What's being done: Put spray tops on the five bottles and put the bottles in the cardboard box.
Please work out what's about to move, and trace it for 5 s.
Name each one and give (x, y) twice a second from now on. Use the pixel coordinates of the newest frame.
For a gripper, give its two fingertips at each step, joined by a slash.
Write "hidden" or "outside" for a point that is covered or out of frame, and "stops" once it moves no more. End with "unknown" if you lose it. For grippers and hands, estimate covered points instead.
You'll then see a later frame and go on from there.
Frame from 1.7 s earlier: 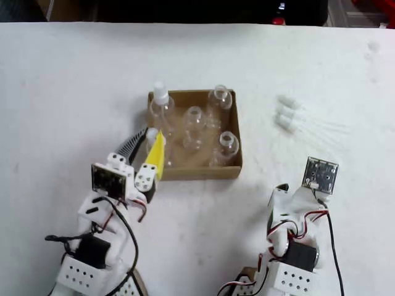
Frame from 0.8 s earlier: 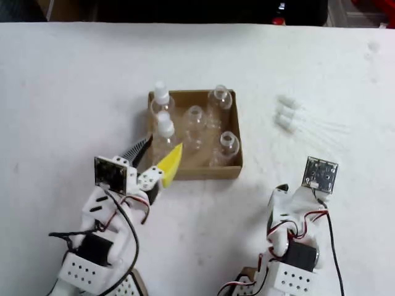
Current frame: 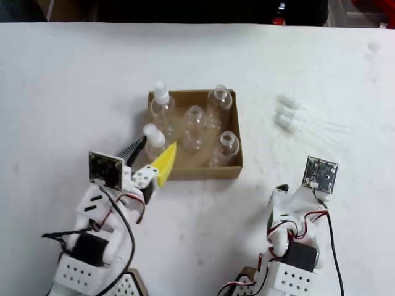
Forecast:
left gripper: (146, 136)/(176, 142) (127, 154)/(149, 158) (108, 173)/(122, 175) (88, 191)/(96, 191) (96, 195)/(102, 195) (99, 195)/(105, 196) stops

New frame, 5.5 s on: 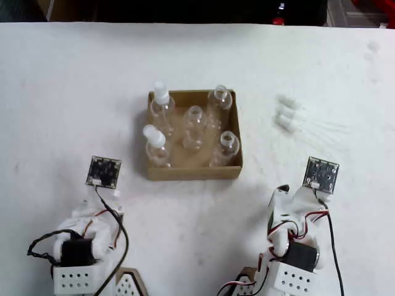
right gripper: (287, 186)/(291, 188) (287, 186)/(291, 188) (284, 185)/(288, 187) (280, 185)/(284, 186) (289, 173)/(294, 173) (296, 158)/(304, 157) (298, 129)/(307, 126) (295, 117)/(307, 109) (286, 118)/(299, 109) stops

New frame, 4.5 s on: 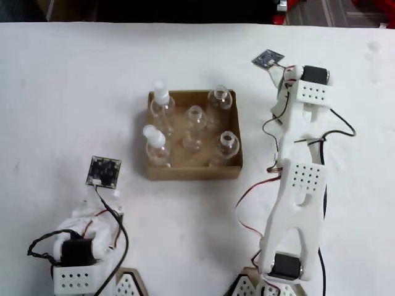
right gripper: (286, 121)/(299, 111) (287, 120)/(299, 111) (288, 120)/(300, 110) (289, 120)/(301, 110) (290, 119)/(301, 111) (291, 119)/(301, 111) (292, 119)/(301, 112) (284, 122)/(293, 115) (279, 125)/(288, 117) (283, 125)/(291, 117) (289, 110)/(297, 104)

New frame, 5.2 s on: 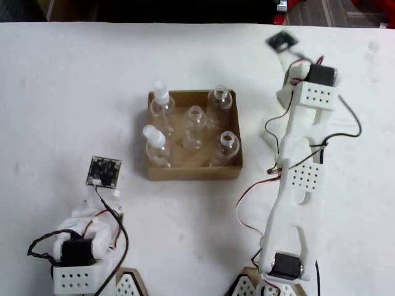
white spray top: hidden hidden hidden hidden (252, 76) (238, 31) (234, 23) (232, 34) (231, 48) (227, 67) (226, 81)
right gripper: (292, 103)/(300, 97) (310, 71)/(320, 71) (305, 85)/(317, 88) (270, 80)/(287, 81) (241, 68)/(261, 67) (227, 24)/(248, 22) (223, 15)/(243, 14) (223, 25)/(242, 24) (222, 39)/(239, 38) (219, 59)/(234, 57) (217, 71)/(234, 68)

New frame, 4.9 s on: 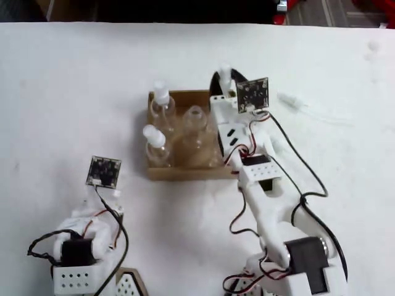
white spray top: (225, 79) (226, 87) (227, 88) (226, 86) (223, 87) (223, 89) (223, 90) (223, 91) (224, 92) stops
right gripper: (217, 72)/(231, 69) (218, 71)/(243, 66) (220, 75)/(245, 70) (218, 74)/(231, 71) (214, 75)/(225, 72) (214, 79)/(226, 75) (214, 80)/(226, 77) (214, 80)/(226, 76) (214, 83)/(235, 76) (214, 86)/(242, 76) (218, 83)/(246, 73)

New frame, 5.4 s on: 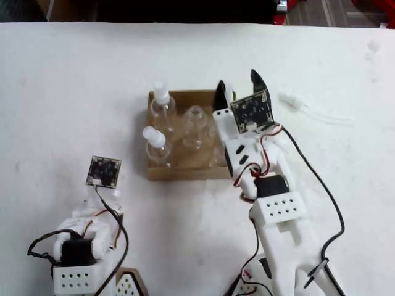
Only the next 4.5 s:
right gripper: (222, 80)/(252, 69) (279, 105)/(312, 102) (299, 150)/(330, 154) (305, 156)/(331, 160) (296, 159)/(331, 158) (293, 159)/(332, 152) (295, 152)/(328, 138) (281, 148)/(305, 130) (273, 149)/(292, 132) (272, 150)/(290, 134)

